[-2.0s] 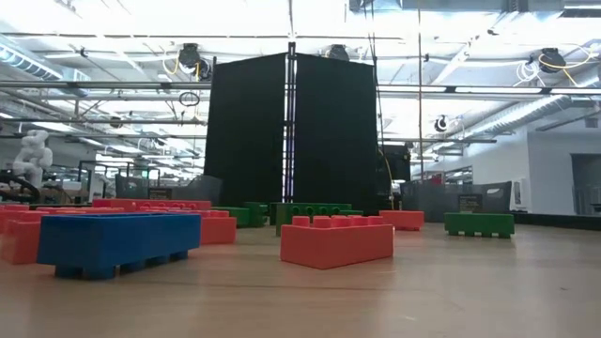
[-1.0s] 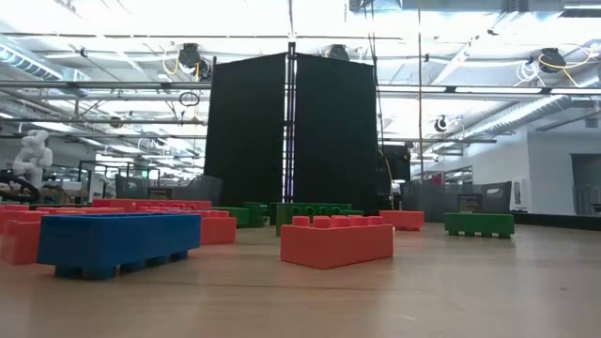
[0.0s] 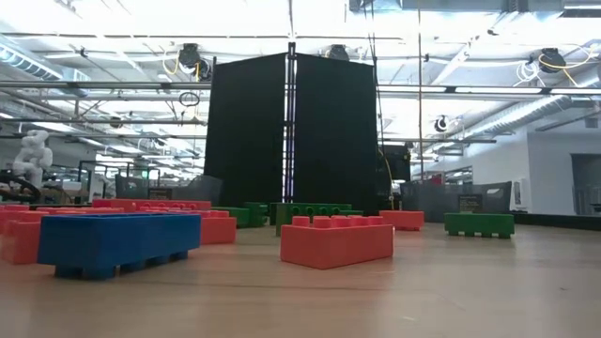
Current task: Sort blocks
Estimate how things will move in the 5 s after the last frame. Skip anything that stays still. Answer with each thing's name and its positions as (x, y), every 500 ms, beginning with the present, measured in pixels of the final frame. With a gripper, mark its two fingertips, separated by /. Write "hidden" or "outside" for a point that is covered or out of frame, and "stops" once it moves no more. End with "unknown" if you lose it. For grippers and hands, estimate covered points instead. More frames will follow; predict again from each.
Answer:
robot's left gripper: outside outside outside outside (230, 16)/outside (238, 105)/(240, 100) (205, 162)/(169, 165) (219, 177)/(185, 177) (204, 213)/(168, 217) (218, 217)/(189, 220) (221, 213)/(208, 213)

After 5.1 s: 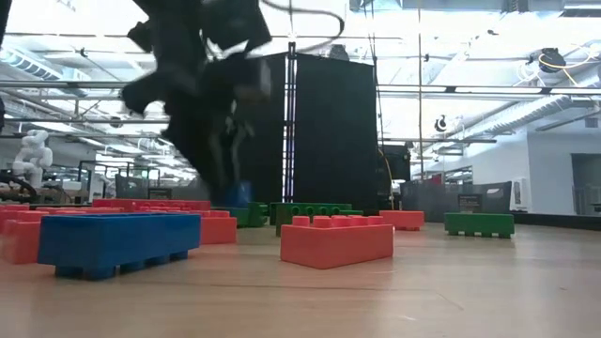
robot's left gripper: (235, 188)/(227, 186) outside outside outside outside outside outside outside outside (255, 52)/(260, 12) (253, 54)/(255, 11)

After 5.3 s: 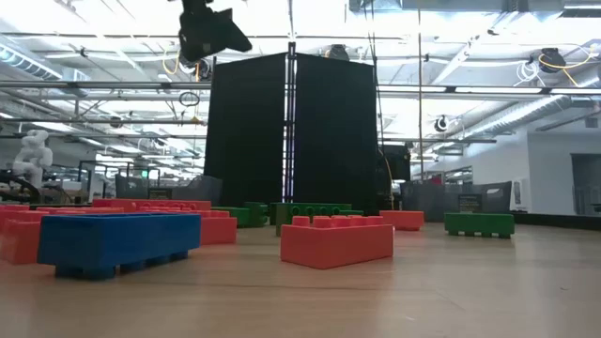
robot's left gripper: (246, 47)/outside (179, 126)/(203, 78) (166, 174)/(206, 134) (152, 168)/(191, 152) (155, 144)/(204, 117) (134, 194)/(185, 178) (105, 261)/(153, 264) (112, 247)/(127, 250) outside outside outside

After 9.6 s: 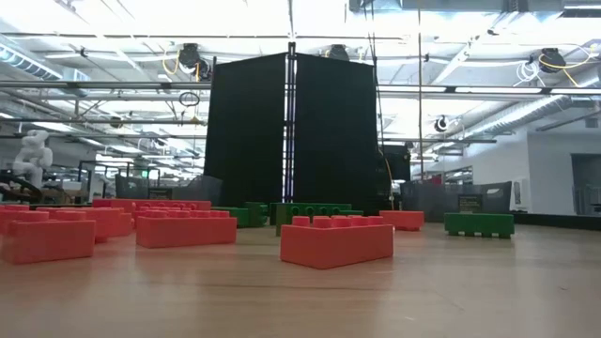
green toy brick: (479, 224) (479, 224) (479, 224) (479, 224) (479, 224) (479, 224) (479, 224) (402, 141) (433, 145) (454, 158) hidden
robot's left gripper: outside outside (225, 7)/outside (191, 7)/outside (165, 51)/(167, 13) (164, 60)/(166, 26) (152, 71)/(154, 41) (147, 63)/(149, 35) (149, 67)/(154, 40) (150, 69)/(156, 43) (148, 71)/(154, 46)
robot's right gripper: outside outside outside (484, 89)/(480, 93) (488, 146)/(476, 154) (461, 219)/(458, 218) (463, 238)/(464, 236) (385, 139)/(395, 141) (425, 147)/(436, 147) (445, 161)/(461, 159) (388, 147)/(404, 155)

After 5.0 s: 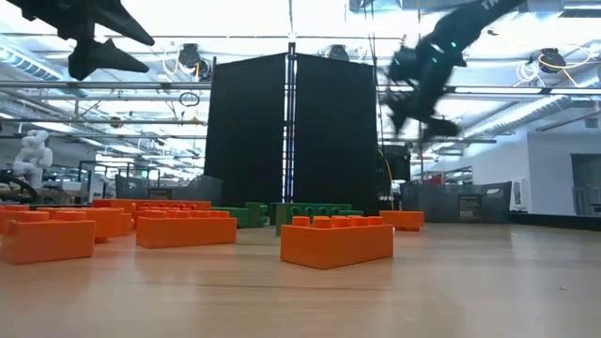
green toy brick: (333, 214) (333, 214) (333, 214) (334, 206) (355, 160) (461, 154) (475, 176) hidden hidden hidden hidden
robot's right gripper: (388, 147)/(404, 155) (328, 142)/(335, 152) (324, 196)/(333, 203) (336, 226)/(338, 226) (366, 167)/(368, 166) (464, 161)/(470, 160) (478, 184)/(484, 182) (473, 186)/(485, 184) (469, 181)/(476, 180) (361, 108)/(364, 109) (324, 166)/(338, 168)

